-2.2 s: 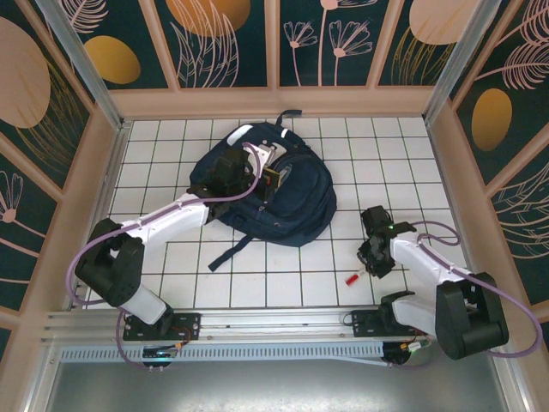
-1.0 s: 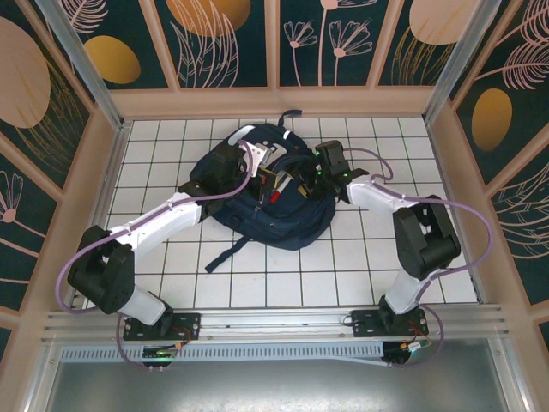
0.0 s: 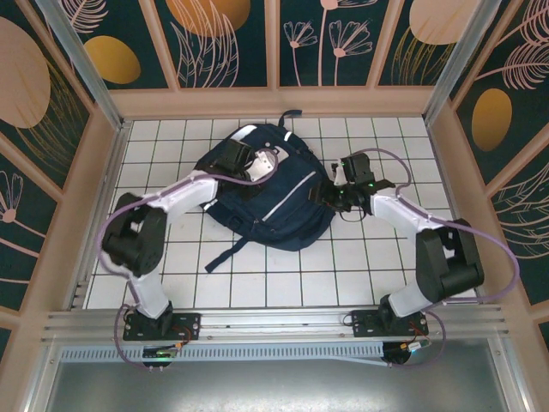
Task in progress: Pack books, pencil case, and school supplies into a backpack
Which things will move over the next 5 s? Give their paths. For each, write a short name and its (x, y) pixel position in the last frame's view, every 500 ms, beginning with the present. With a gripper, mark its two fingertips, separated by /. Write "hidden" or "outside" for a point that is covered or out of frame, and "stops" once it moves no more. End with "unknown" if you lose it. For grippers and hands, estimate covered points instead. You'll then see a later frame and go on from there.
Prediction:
navy blue backpack: (264, 188) (260, 194) (258, 198) (257, 202) (256, 204) (251, 203) (247, 202) (242, 197) (237, 188) (234, 183) (233, 184)
left gripper: (262, 189)/(248, 199) (263, 211)/(254, 220) (271, 220)/(265, 227) (281, 226)/(277, 231) (287, 229)/(284, 232) (277, 224)/(274, 228) (266, 219)/(263, 223) (255, 213)/(251, 218) (241, 208)/(237, 213) (232, 205)/(228, 210) (229, 208)/(225, 213)
right gripper: (310, 193)/(312, 201) (303, 175)/(304, 181) (302, 187)/(303, 193) (302, 206)/(303, 212) (303, 222)/(304, 228) (301, 218)/(303, 224) (300, 215)/(302, 221) (288, 216)/(294, 224) (261, 222)/(273, 237) (245, 227)/(260, 246) (247, 230)/(261, 248)

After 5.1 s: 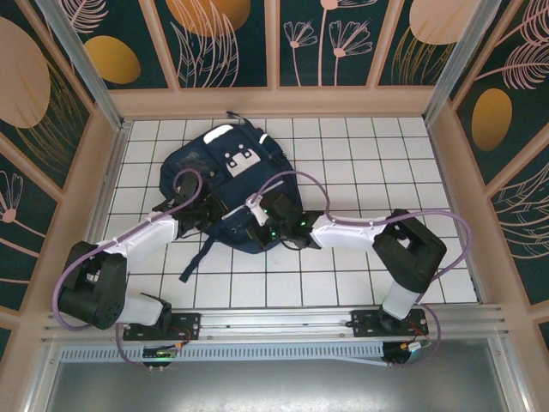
navy blue backpack: (232, 185) (235, 182) (245, 182) (246, 183) (250, 179) (250, 172) stops
left gripper: (228, 209)/(225, 214) (222, 194)/(219, 199) (211, 177)/(209, 182) (209, 200)/(207, 206) (208, 191)/(205, 196) (210, 178)/(208, 182) (215, 180)/(208, 190) (217, 184)/(205, 200) (215, 185)/(208, 196) (217, 185)/(213, 192) (219, 185)/(216, 190)
right gripper: (247, 230)/(262, 249) (266, 218)/(276, 236) (243, 231)/(254, 247) (233, 232)/(246, 250) (249, 227)/(259, 246) (261, 223)/(270, 240) (248, 224)/(256, 235) (239, 217)/(246, 227) (239, 215)/(248, 226) (244, 212)/(255, 228) (252, 204)/(263, 223)

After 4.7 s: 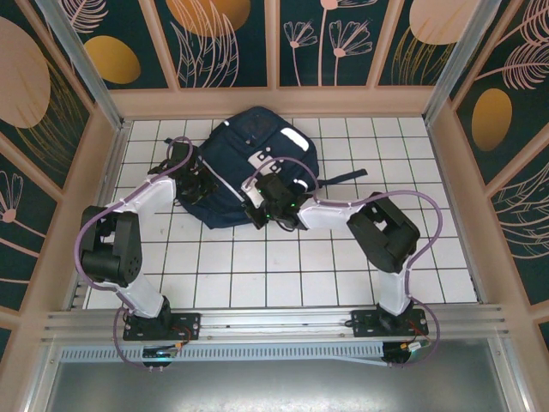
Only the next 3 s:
left gripper: (218, 185)/(214, 190) (219, 185)/(215, 191) (214, 184)/(207, 195) (200, 174)/(172, 175) (193, 175)/(147, 173) (190, 185)/(143, 188) (186, 192)/(141, 198)
right gripper: (245, 211)/(258, 228) (258, 201)/(267, 220) (272, 197)/(278, 214) (319, 178)/(346, 180) (366, 188)/(411, 193) (376, 198)/(421, 204) (369, 188)/(412, 185)

